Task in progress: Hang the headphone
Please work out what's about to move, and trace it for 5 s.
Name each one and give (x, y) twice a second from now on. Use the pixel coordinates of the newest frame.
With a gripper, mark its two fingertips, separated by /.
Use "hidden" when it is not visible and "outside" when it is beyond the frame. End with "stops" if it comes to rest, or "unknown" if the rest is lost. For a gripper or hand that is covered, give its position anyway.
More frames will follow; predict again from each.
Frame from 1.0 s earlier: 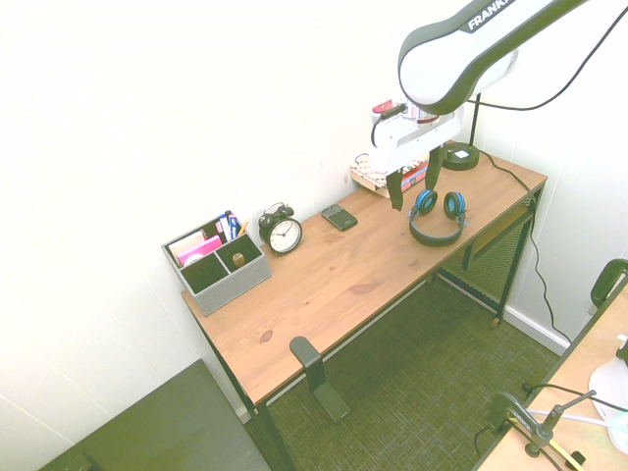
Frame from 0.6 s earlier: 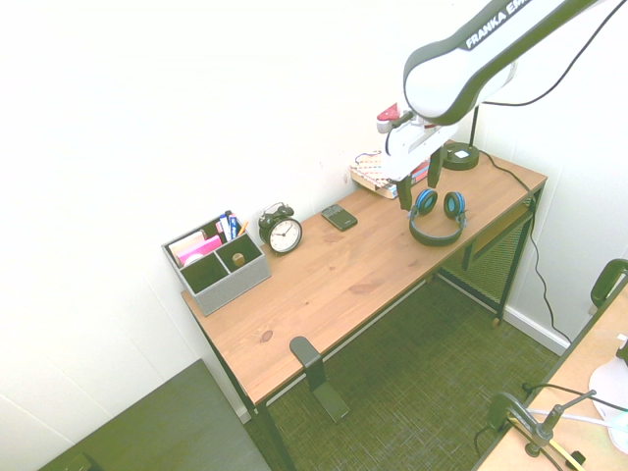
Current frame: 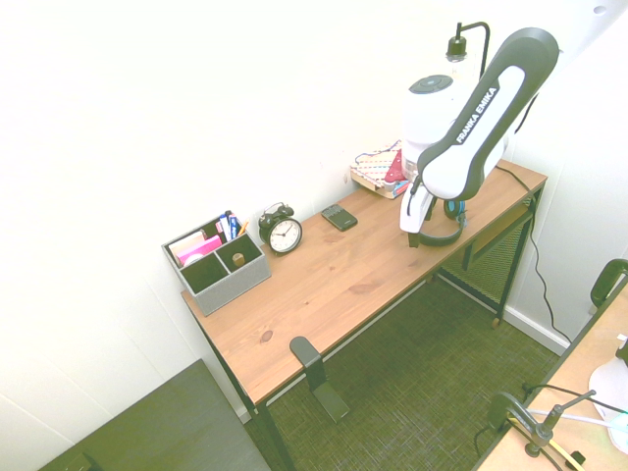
black and blue headphones: (438, 218) (438, 218) (438, 218) (438, 218) (439, 215) (442, 163) (419, 201) (381, 285) (362, 348) (354, 396) (352, 408)
robot gripper: (414, 247)/(428, 220) (418, 246)/(432, 219) (419, 249)/(432, 229) (420, 248)/(428, 234) (419, 237)/(423, 234) (414, 179)/(419, 176) (385, 222)/(391, 219) (343, 306)/(349, 302) (324, 365)/(330, 361) (320, 407)/(326, 403) (317, 416)/(325, 411)

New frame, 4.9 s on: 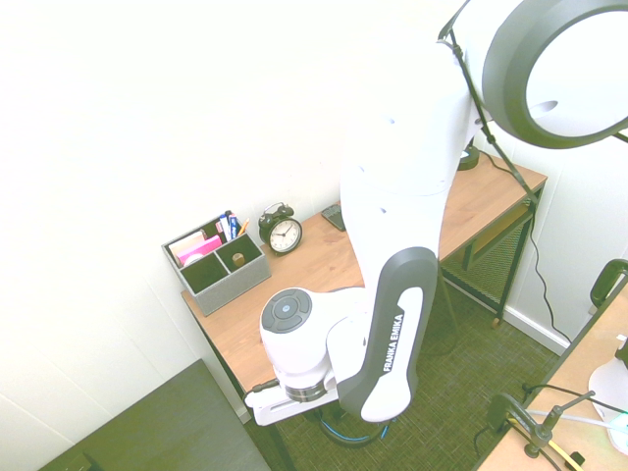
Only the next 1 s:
black and blue headphones: (352, 407) (351, 412) (336, 413)
robot gripper: (318, 416)/(324, 412) (314, 414)/(336, 400) (309, 381)/(340, 359)

